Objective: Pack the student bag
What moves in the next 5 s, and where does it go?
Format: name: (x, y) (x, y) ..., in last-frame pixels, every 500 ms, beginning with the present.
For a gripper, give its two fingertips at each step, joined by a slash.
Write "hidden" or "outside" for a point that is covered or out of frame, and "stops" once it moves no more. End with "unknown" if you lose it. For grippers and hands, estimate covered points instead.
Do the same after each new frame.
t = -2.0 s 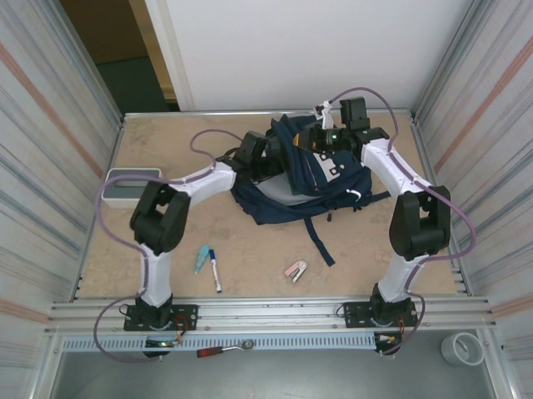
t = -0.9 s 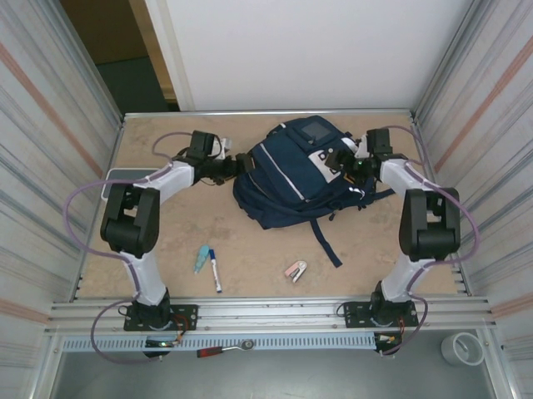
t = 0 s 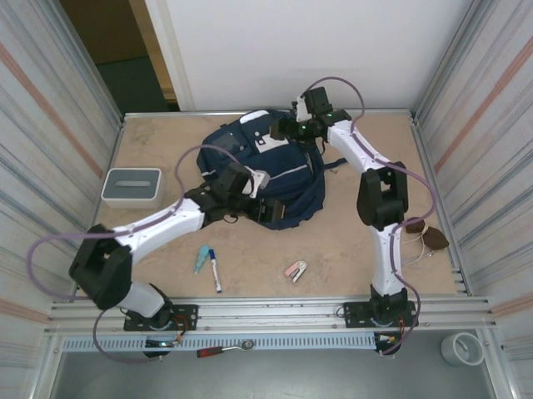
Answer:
robot's left gripper: (261, 206)/(281, 212) (202, 166)/(228, 164) (195, 140)/(217, 133) (211, 145)/(227, 138) (222, 197)/(239, 191) (212, 202)/(232, 196) (223, 196)/(239, 191) (229, 194)/(236, 192) stops
robot's right gripper: (274, 134)/(294, 138) (303, 172)/(326, 174) (294, 202)/(314, 204) (305, 194)/(319, 198) (321, 147)/(335, 156) (323, 159)/(345, 163) (311, 205)/(337, 203) (298, 218)/(324, 213) (288, 222)/(312, 215) (291, 211)/(308, 208) (285, 207)/(304, 202)

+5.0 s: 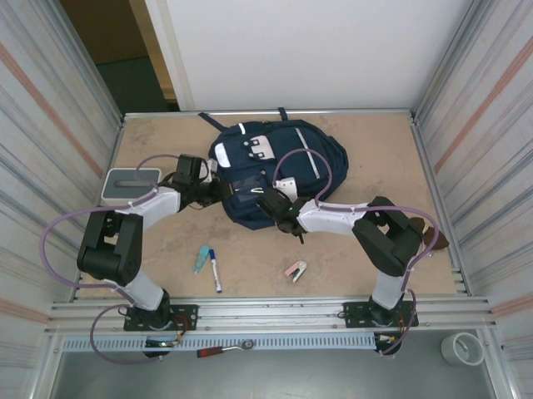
robot's left gripper: (230, 193)/(232, 192) (231, 193)/(232, 192) (231, 193)/(232, 192) (229, 192)/(231, 191) (226, 191)/(227, 191) (219, 192)/(220, 191) (205, 190)/(216, 186) (240, 180)/(259, 192) (267, 191)/(275, 204) (270, 195)/(272, 198) (245, 183)/(255, 196)
robot's right gripper: (285, 207)/(304, 203) (290, 202)/(303, 199) (294, 200)/(301, 198) (294, 198)/(297, 197) (293, 198)/(294, 198) (301, 199)/(302, 199) (304, 199)/(304, 199) (300, 194)/(301, 194) (300, 192)/(300, 192) (320, 192)/(320, 192) (315, 188)/(315, 188)

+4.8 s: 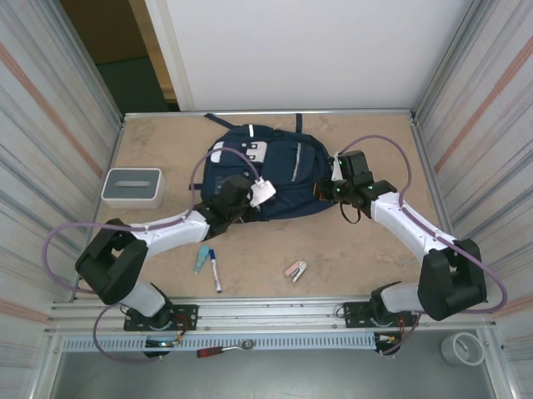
robot's left gripper: (256, 191)/(258, 194) (262, 183)/(273, 202) (280, 188)/(284, 194) (265, 187)/(268, 192) (274, 181)/(283, 201) (283, 185)/(289, 197) (283, 187)/(285, 191) (280, 189)/(282, 193) (262, 180)/(271, 195) (275, 184)/(283, 200) (280, 189)/(282, 193)
robot's right gripper: (318, 189)/(318, 189) (311, 188)/(311, 188) (309, 189)/(309, 189) (310, 187)/(310, 187) (306, 188)/(306, 188) (304, 188)/(304, 188) (305, 186)/(305, 186) (312, 186)/(312, 186) (303, 183)/(303, 183) stops

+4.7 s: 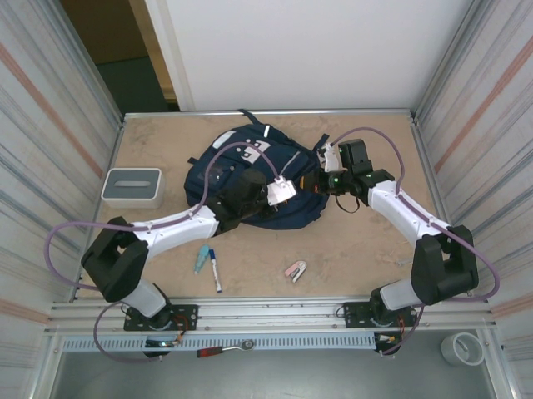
navy blue backpack: (257, 178) (258, 176) (258, 175) (258, 174) (262, 173) (261, 175) (258, 177) (254, 180) (250, 183) (247, 185) (269, 185)
robot's left gripper: (280, 189)/(283, 196) (276, 189)/(278, 192) (266, 189)/(268, 193) (253, 179)/(261, 191) (256, 179)/(268, 199) (273, 184)/(276, 190) (256, 189)/(257, 191) (252, 185)/(262, 203) (265, 189)/(267, 193) (255, 190)/(256, 191) (266, 186)/(267, 188)
robot's right gripper: (301, 184)/(301, 184) (302, 184)/(302, 184) (305, 182)/(305, 182) (299, 183)/(299, 183) (293, 183)/(293, 183) (291, 186)/(291, 186) (301, 187)/(301, 187) (291, 189)/(291, 189) (283, 191)/(283, 191) (291, 182)/(291, 182) (308, 186)/(308, 186)

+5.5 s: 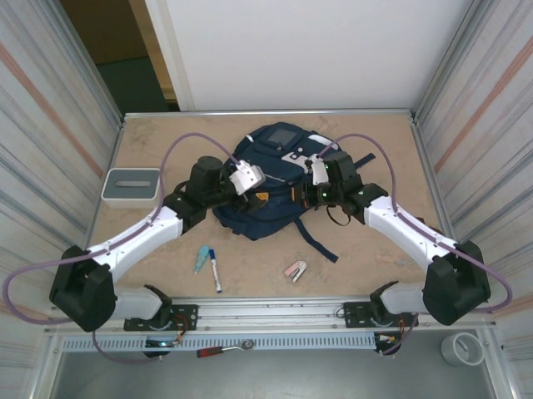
navy blue backpack: (277, 180) (277, 180) (277, 181) (277, 182) (282, 182) (284, 182) (297, 178) (290, 179) stops
robot's left gripper: (256, 175)/(266, 195) (271, 188)/(274, 194) (265, 189)/(266, 192) (271, 194)/(272, 197) (282, 199)/(283, 203) (281, 201)/(282, 205) (262, 189)/(269, 201) (229, 186)/(255, 200) (249, 183)/(275, 197) (242, 184)/(268, 197) (216, 194)/(242, 203)
robot's right gripper: (293, 193)/(293, 193) (292, 192)/(292, 192) (314, 183)/(314, 183) (322, 175)/(332, 178) (330, 174)/(343, 180) (334, 168)/(338, 170) (345, 187)/(345, 188) (325, 200)/(340, 203) (310, 194)/(326, 196) stops

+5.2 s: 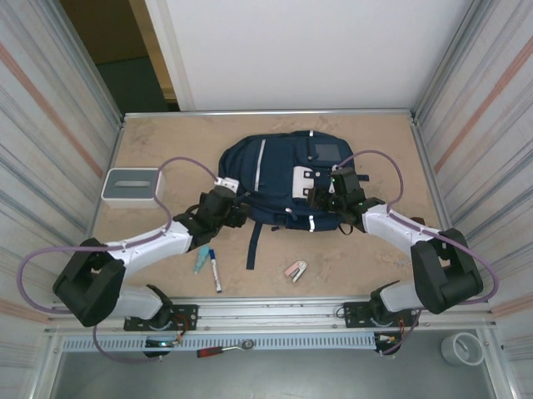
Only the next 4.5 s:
robot's left gripper: (216, 198)/(242, 206) (231, 198)/(247, 204) (235, 197)/(247, 203) (244, 198)/(249, 200) (246, 197)/(247, 198) (254, 202)/(255, 203) (251, 207)/(252, 207) (252, 206)/(253, 206) (262, 208)/(263, 209) (262, 209)/(263, 209)
robot's right gripper: (312, 195)/(328, 197) (312, 195)/(328, 197) (313, 195)/(329, 197) (313, 195)/(329, 197) (320, 196)/(336, 198) (296, 211)/(312, 212) (306, 214)/(322, 215) (321, 204)/(338, 205) (305, 220)/(324, 228) (309, 217)/(312, 218)

